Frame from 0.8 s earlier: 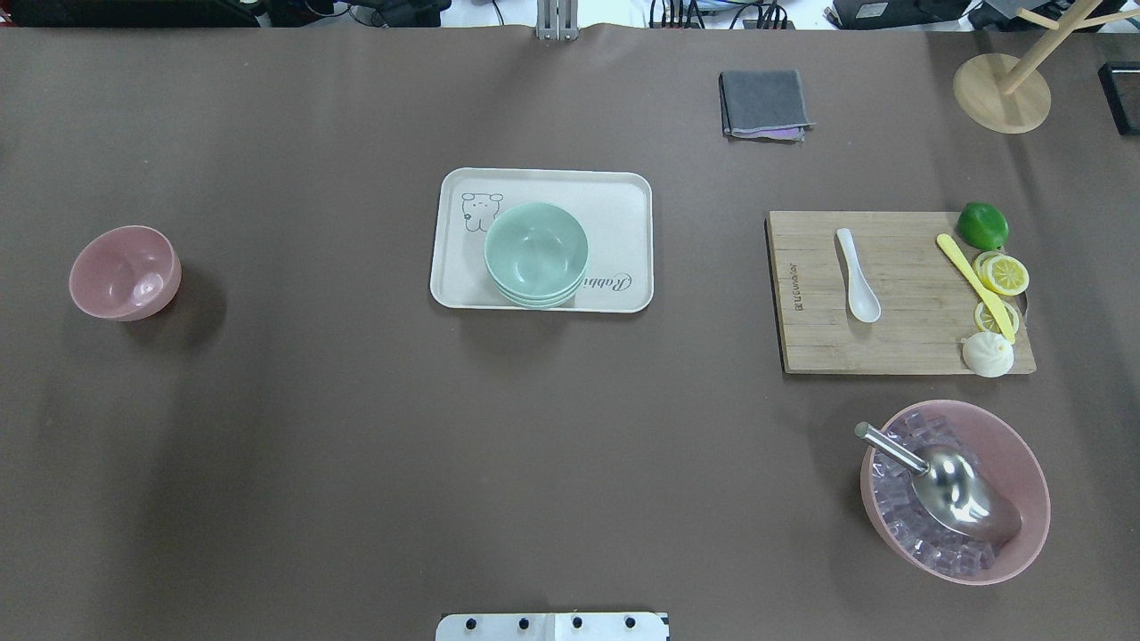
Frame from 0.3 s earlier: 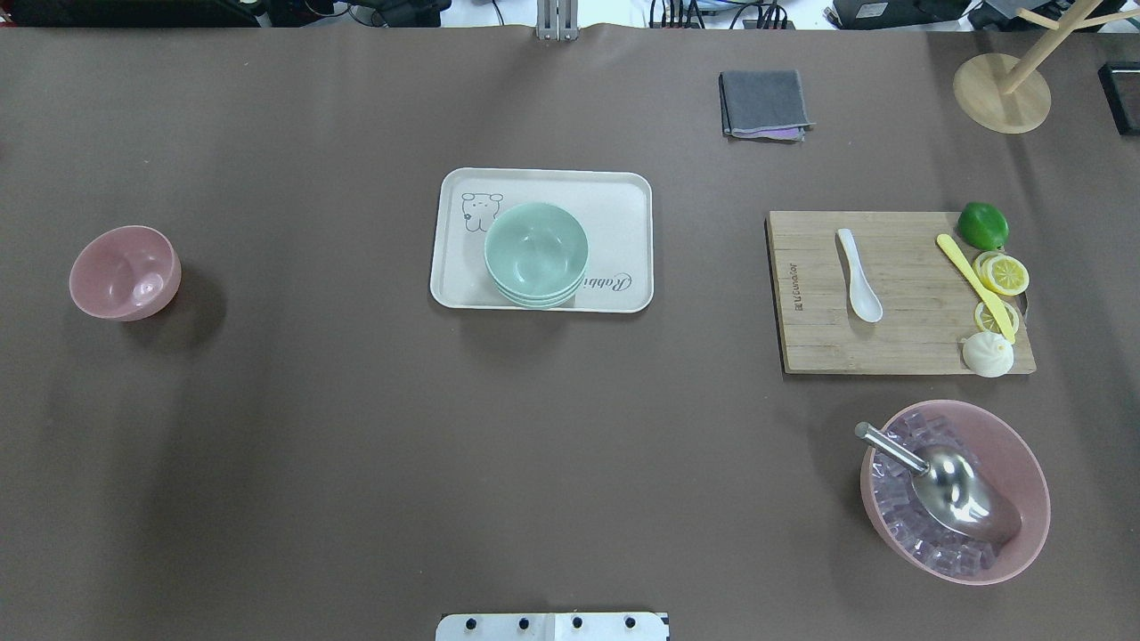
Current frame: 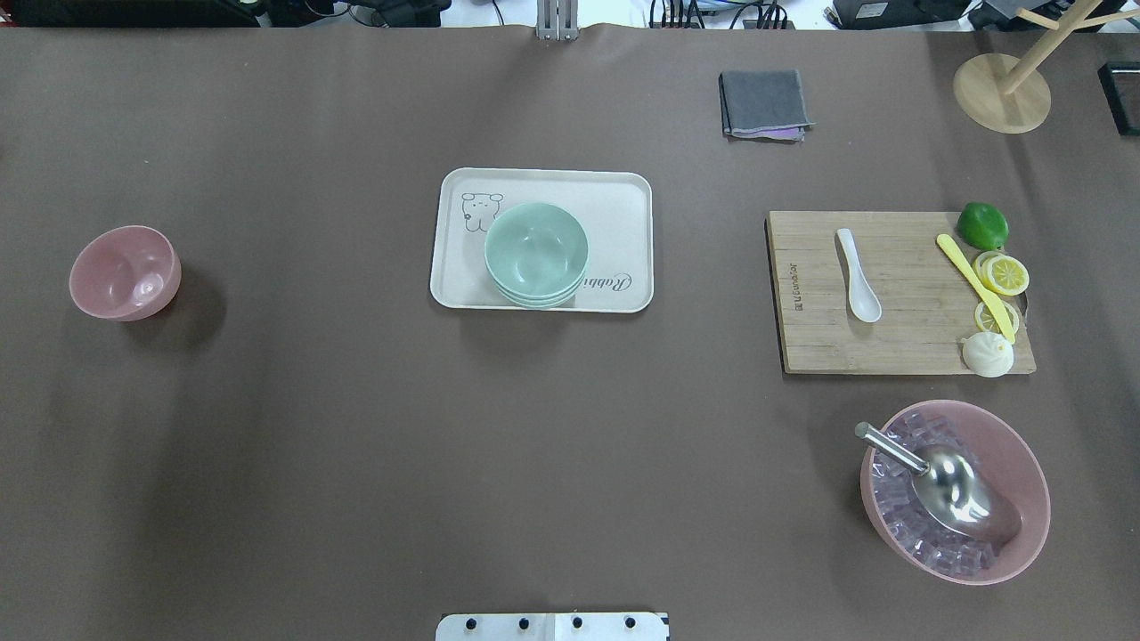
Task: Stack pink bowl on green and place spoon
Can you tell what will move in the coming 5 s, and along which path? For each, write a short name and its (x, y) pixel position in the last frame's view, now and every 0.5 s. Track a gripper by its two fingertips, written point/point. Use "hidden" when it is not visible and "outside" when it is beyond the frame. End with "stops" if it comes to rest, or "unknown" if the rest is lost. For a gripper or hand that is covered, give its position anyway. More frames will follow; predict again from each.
small pink bowl: (125, 272) (125, 272) (125, 272) (125, 272) (125, 272) (155, 271) (264, 205) (436, 175) (522, 206) (536, 229) (536, 247)
robot's left gripper: outside outside outside (11, 265)/(73, 278) (40, 277)/(91, 288) (91, 275)/(94, 276) (216, 203)/(218, 203) (388, 182)/(390, 181) (479, 216)/(482, 216) (493, 237)/(496, 237) (474, 244)/(502, 243)
robot's right gripper: outside outside outside (1097, 242)/outside (1039, 242)/(1092, 227) (1008, 239)/(1062, 228) (945, 238)/(1002, 234) (883, 257)/(941, 254) (837, 266)/(893, 266) (823, 271)/(880, 272) (823, 272)/(879, 273)

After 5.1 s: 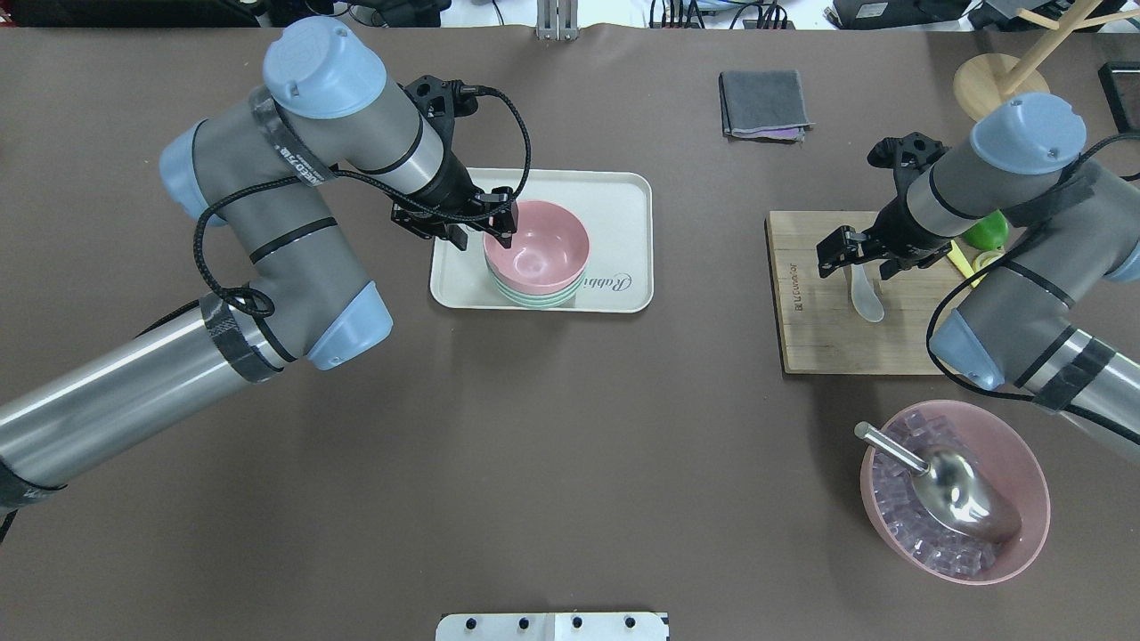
white ceramic spoon: (862, 280) (850, 277) (775, 261) (683, 241) (563, 222) (536, 229) stops
robot's left gripper: (466, 244)/(503, 242) (400, 256)/(464, 255) (349, 258)/(414, 254) (250, 252)/(317, 244) (184, 264)/(251, 250) (161, 266)/(228, 251) (45, 276)/(115, 263) outside outside outside outside
robot's right gripper: (823, 271)/(879, 273) (830, 272)/(870, 273) (821, 258)/(826, 258) (688, 224)/(693, 226) (560, 194)/(564, 197) (547, 196)/(570, 209) (720, 167)/(780, 191) (963, 175)/(1025, 175) (1109, 183)/outside (1137, 180)/outside outside

